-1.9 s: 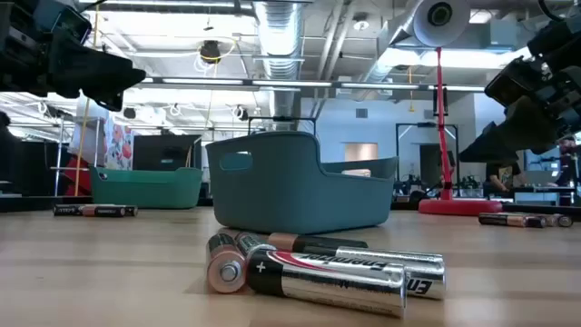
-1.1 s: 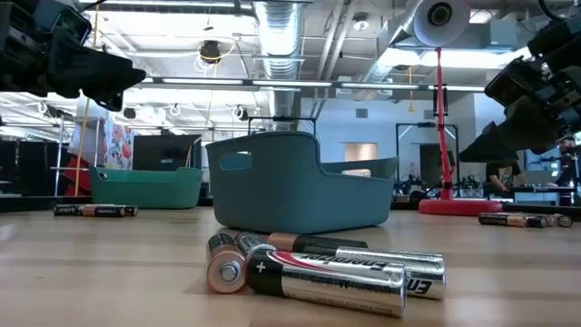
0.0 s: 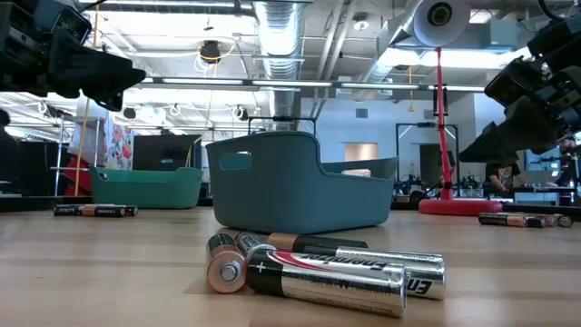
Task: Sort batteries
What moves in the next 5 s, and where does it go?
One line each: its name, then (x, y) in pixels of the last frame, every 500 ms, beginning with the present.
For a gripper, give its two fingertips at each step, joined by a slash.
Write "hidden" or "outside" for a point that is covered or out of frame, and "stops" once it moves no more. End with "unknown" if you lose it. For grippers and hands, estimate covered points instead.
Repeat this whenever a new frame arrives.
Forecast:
robot's right gripper: (471, 154)/(461, 162) (471, 154)/(461, 162) (471, 154)/(461, 162) (471, 154)/(461, 162) (471, 154)/(461, 162) (471, 154)/(461, 162) (471, 154)/(461, 162) (453, 105)/(443, 117) (437, 36)/(430, 51) (366, 83)/(373, 94) (331, 142)/(346, 148)

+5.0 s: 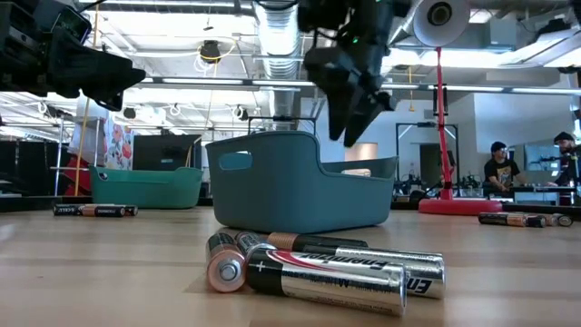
blue plastic basket: (302, 184) (343, 185) (384, 186) (423, 184) stops
robot's left gripper: (142, 81)/(130, 74) (142, 81)/(130, 74) (142, 81)/(131, 74) (142, 81)/(131, 74) (142, 81)/(131, 74) (142, 81)/(130, 74) (142, 81)/(131, 74) (142, 81)/(131, 74) (142, 81)/(131, 74) (145, 72)/(136, 60) (159, 61)/(156, 50)
robot's right gripper: (331, 142)/(346, 148) (349, 188)/(360, 190) (382, 169)/(382, 169) (392, 180)/(392, 180) (388, 188)/(387, 188) (388, 188)/(386, 189) (388, 180)/(384, 182) (391, 126)/(391, 134) (386, 19)/(394, 30) outside outside/(506, 8)

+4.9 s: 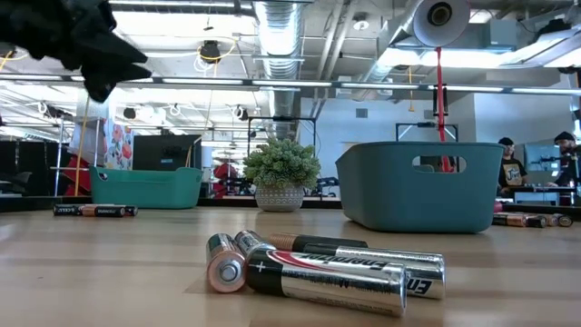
green plastic basket: (146, 187) (146, 187) (146, 187) (146, 187) (146, 187) (146, 187) (146, 187) (148, 179) (150, 171) (164, 109) (200, 110)
robot's left gripper: (151, 70)/(148, 57) (185, 66)/(188, 60) (188, 106)/(194, 104) (176, 130)/(181, 135) (170, 138)/(174, 138) (180, 156)/(182, 157) (169, 171)/(170, 172) (159, 181)/(159, 181) (146, 155)/(146, 155) (150, 91)/(150, 91) (171, 84)/(171, 84)
robot's right gripper: outside (530, 65)/(532, 83) (530, 65)/(530, 85) (509, 68)/(513, 86) (487, 80)/(495, 96) (483, 80)/(492, 96) (483, 80)/(492, 96) (484, 81)/(492, 96) (485, 84)/(494, 98) (486, 85)/(495, 100) (490, 89)/(499, 103)

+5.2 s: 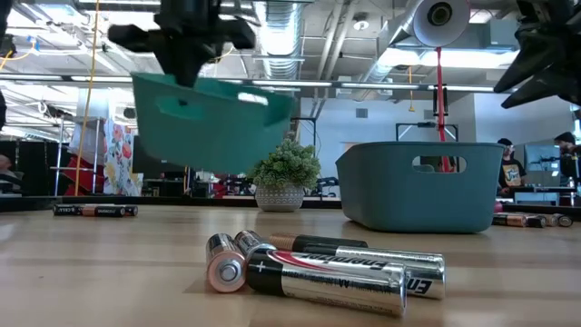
green plastic basket: (212, 124) (220, 180) (226, 182) stops
robot's left gripper: (183, 104)/(183, 104) (191, 161)/(191, 161) (191, 180)/(191, 180) (190, 179)/(190, 179) (185, 179)/(197, 176) (181, 151)/(194, 146) (185, 92)/(195, 84) (189, 102)/(192, 94) (165, 70)/(160, 58) (144, 66)/(138, 53) (145, 70)/(142, 56)
robot's right gripper: (494, 90)/(502, 105) (499, 91)/(506, 106) (498, 91)/(506, 106) (499, 91)/(506, 106) (499, 92)/(506, 106) (499, 92)/(506, 106) (499, 94)/(507, 108) (454, 48)/(457, 65) (422, 54)/(428, 66) (477, 117)/(478, 123) (482, 159)/(474, 162)

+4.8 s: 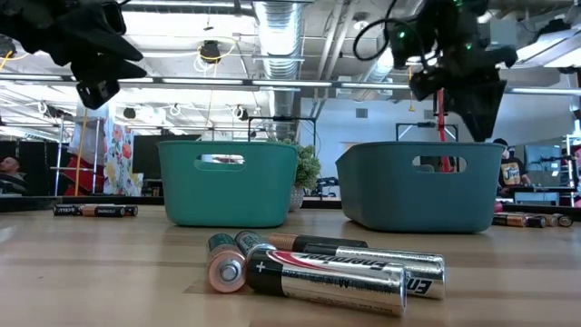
black and copper battery: (505, 216) (505, 216) (505, 216) (505, 216) (505, 216) (505, 216) (505, 216) (501, 207) (444, 127) (404, 105) (395, 144)
robot's left gripper: (145, 70)/(141, 56) (147, 70)/(144, 56) (148, 71)/(146, 58) (149, 71)/(147, 58) (149, 71)/(147, 58) (149, 71)/(147, 58) (148, 71)/(147, 57) (148, 71)/(146, 58) (148, 72)/(146, 59) (147, 75)/(145, 62) (143, 83)/(142, 70)
robot's right gripper: (490, 139)/(483, 143) (517, 181)/(507, 182) (523, 196)/(508, 197) (528, 213)/(510, 213) (515, 225)/(508, 224) (511, 222)/(505, 221) (509, 224)/(504, 223) (514, 200)/(513, 200) (459, 114)/(459, 114) (408, 110)/(407, 110) (405, 175)/(404, 176)

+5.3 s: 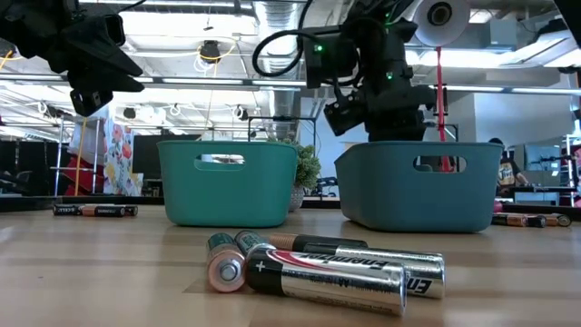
robot's left gripper: (143, 84)/(141, 72) (143, 84)/(141, 72) (146, 86)/(145, 74) (144, 112)/(146, 97) (108, 127)/(117, 117) (73, 142)/(80, 139) (80, 162)/(85, 161) (83, 178)/(85, 178) (80, 193)/(83, 193) (76, 200)/(80, 202) (69, 209)/(72, 212)
robot's right gripper: (408, 190)/(407, 190) (401, 190)/(400, 191) (403, 190)/(402, 190) (395, 133)/(395, 137) (418, 70)/(418, 76) (467, 100)/(470, 106) (458, 95)/(461, 101) stops

